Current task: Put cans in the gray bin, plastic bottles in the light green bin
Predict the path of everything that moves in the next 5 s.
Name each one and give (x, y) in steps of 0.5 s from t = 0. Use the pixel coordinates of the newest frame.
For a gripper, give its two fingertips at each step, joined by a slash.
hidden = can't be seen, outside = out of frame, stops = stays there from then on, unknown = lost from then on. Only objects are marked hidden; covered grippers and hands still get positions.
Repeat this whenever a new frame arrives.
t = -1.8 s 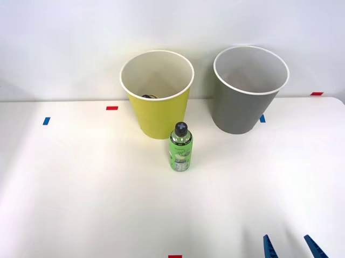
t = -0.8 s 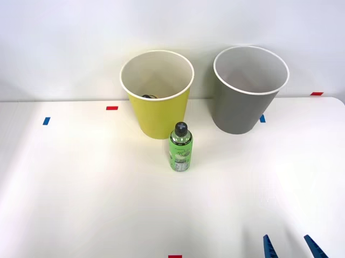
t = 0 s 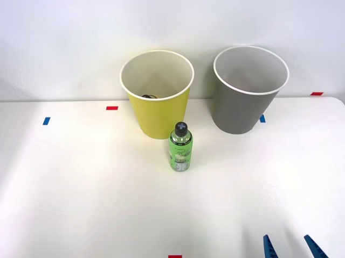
green-labelled plastic bottle: (181, 148) (181, 148) (181, 148) (181, 148) (181, 148) (181, 148) (181, 148) (181, 148) (181, 148) (184, 150) (186, 152)
robot's right gripper: (268, 238)/(305, 238) (268, 238)/(305, 238) (257, 238)/(294, 231) (240, 222)/(280, 210) (220, 205)/(258, 193) (196, 184)/(230, 172) (182, 162)/(215, 149) (174, 154)/(205, 141) (167, 146)/(198, 133) (167, 142)/(192, 130) (177, 139)/(182, 137)

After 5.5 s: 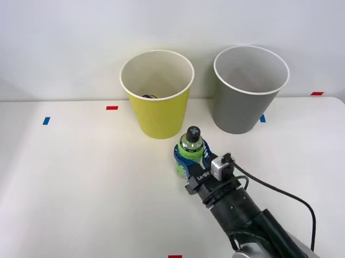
green-labelled plastic bottle: (189, 154) (181, 117) (174, 80) (160, 48) (146, 26) (145, 27) (153, 98) (157, 110) stops
yellow-labelled plastic bottle: (157, 110) (157, 110) (157, 110) (157, 110) (157, 110) (158, 110) (167, 109) (170, 102) stops
robot's right gripper: (182, 142)/(187, 140) (182, 120)/(188, 117) (163, 62)/(169, 60) (150, 28)/(156, 27) (136, 5)/(141, 4) (128, 9)/(148, 4) (121, 21)/(158, 9) (128, 24)/(166, 10) (174, 62)/(214, 52) (240, 131)/(279, 122) (272, 169)/(314, 163)

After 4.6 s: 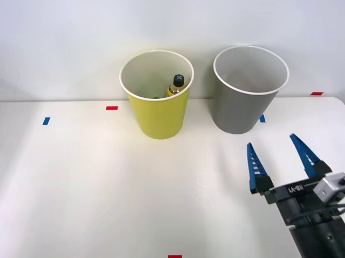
robot's right gripper: (250, 144)/(289, 135) (273, 172)/(316, 167) (270, 187)/(315, 180) (267, 198)/(309, 189) (272, 228)/(313, 219) (268, 252)/(308, 239) (263, 252)/(307, 247) (276, 255)/(322, 256) stops

